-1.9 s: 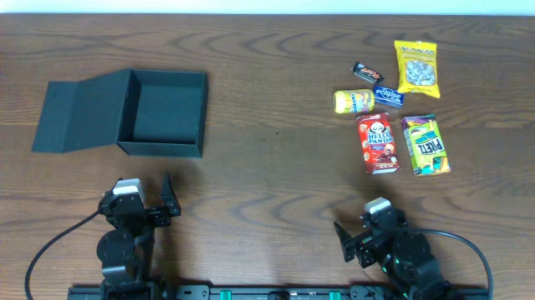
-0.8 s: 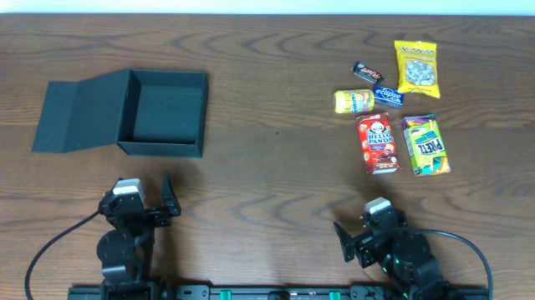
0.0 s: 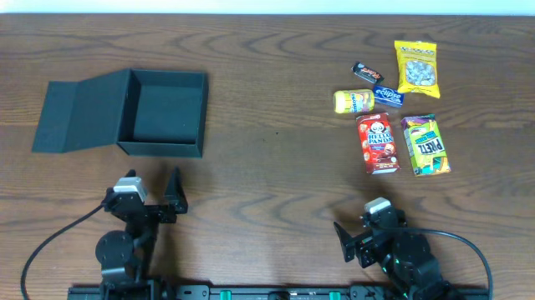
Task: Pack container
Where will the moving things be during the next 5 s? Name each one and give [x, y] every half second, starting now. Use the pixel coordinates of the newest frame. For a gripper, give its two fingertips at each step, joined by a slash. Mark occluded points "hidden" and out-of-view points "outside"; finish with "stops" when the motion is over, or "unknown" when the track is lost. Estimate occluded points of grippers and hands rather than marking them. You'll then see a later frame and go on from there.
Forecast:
dark box with hinged lid: [123, 113] [123, 113] [123, 113] [123, 112] [122, 108] [143, 98] [232, 88] [271, 102] [271, 107] stops
left gripper: [132, 170]/[177, 167] [124, 138]/[171, 137] [155, 117]/[201, 119] [177, 123]/[209, 126] [190, 126]/[205, 128] [209, 133]/[217, 136] [253, 157]/[259, 163] [252, 165]/[253, 172] [254, 168]/[258, 183] [243, 148]/[267, 171] [201, 154]/[233, 175]

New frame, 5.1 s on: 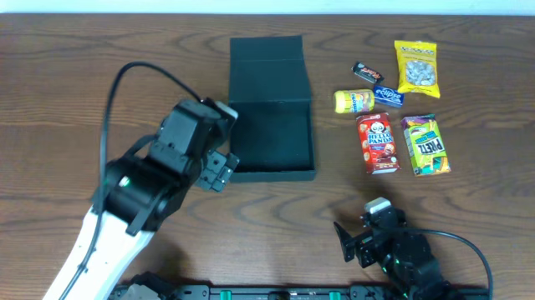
left gripper: [193, 156]/[227, 176] [181, 179]/[220, 201] [179, 187]/[219, 208] stops
right gripper: [335, 223]/[375, 206] [335, 222]/[375, 205] [332, 212]/[373, 196] [326, 204]/[352, 200] [343, 175]/[381, 175] [376, 132]/[421, 141] [406, 129]/[450, 136] [403, 139]/[446, 141] [404, 142]/[443, 142] [409, 142]/[442, 142] [410, 133]/[441, 133]

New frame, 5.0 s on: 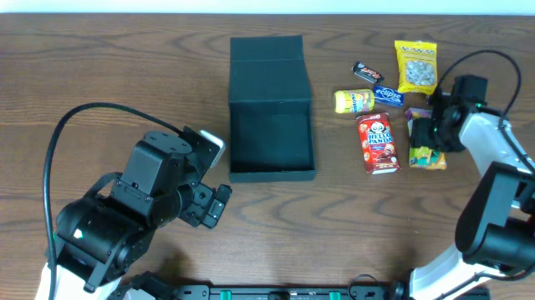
green Pretz box: [425, 138] [405, 89] [306, 108] [288, 140] [291, 144] [291, 144] [291, 144] [292, 144] stops
right gripper: [410, 133]/[441, 133] [390, 85]/[422, 84] [290, 107]/[323, 104] [269, 136]/[303, 135] [262, 133]/[307, 131] [257, 124]/[304, 122] [265, 140]/[274, 140] [290, 112]/[310, 113] [314, 84]/[346, 87] [339, 57]/[381, 60] [395, 41]/[436, 53]

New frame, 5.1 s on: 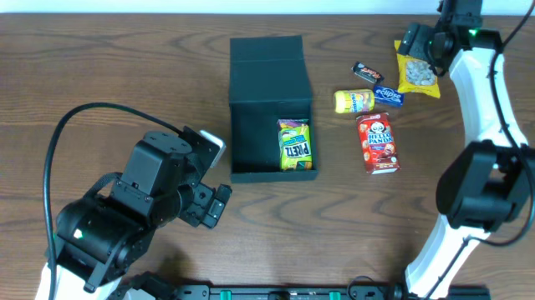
yellow candy bag: [417, 68] [417, 68] [417, 68] [417, 68] [418, 68] [419, 56] [391, 36] [308, 57] [272, 91] [266, 123] [262, 135]
right gripper: [402, 39]/[443, 52] [392, 56]/[432, 64] [383, 64]/[425, 69] [386, 68]/[418, 71] [392, 71]/[410, 73] [394, 62]/[412, 64] [366, 44]/[385, 45] [289, 71]/[308, 69] [254, 106]/[272, 102] [245, 139]/[263, 132] [242, 150]/[260, 143]

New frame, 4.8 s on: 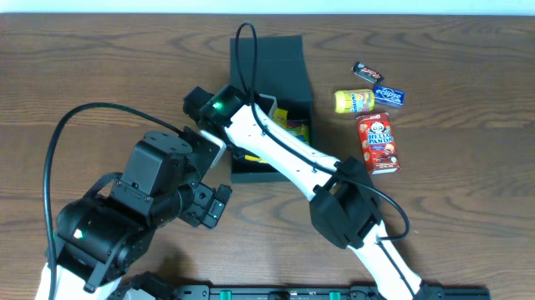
red Hello Panda box: [378, 143] [378, 143] [378, 143] [378, 143] [378, 143] [378, 143] [378, 143] [378, 144] [379, 145] [374, 142] [348, 123]
right gripper: [242, 150]/[260, 142] [241, 151]/[260, 143] [235, 151]/[267, 140] [239, 130]/[275, 122] [315, 77]/[359, 74] [370, 58]/[420, 63] [366, 94]/[417, 97] [356, 118]/[407, 118] [355, 125]/[403, 125] [357, 120]/[391, 120] [331, 100]/[366, 98]

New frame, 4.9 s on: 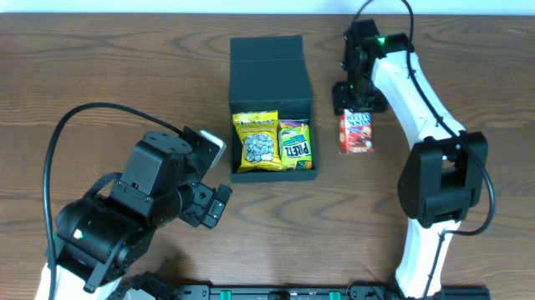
red Hello Panda box: [355, 122] [319, 128] [291, 134] [295, 139] stops
right gripper: [339, 99]/[374, 97] [303, 102]/[337, 101] [275, 107]/[310, 105] [276, 113]/[316, 111] [272, 115]/[323, 112] [277, 94]/[313, 92] [270, 114]/[286, 113] [270, 122]/[282, 121] [305, 73]/[326, 73] [330, 77]/[365, 68] [350, 101]/[371, 77]

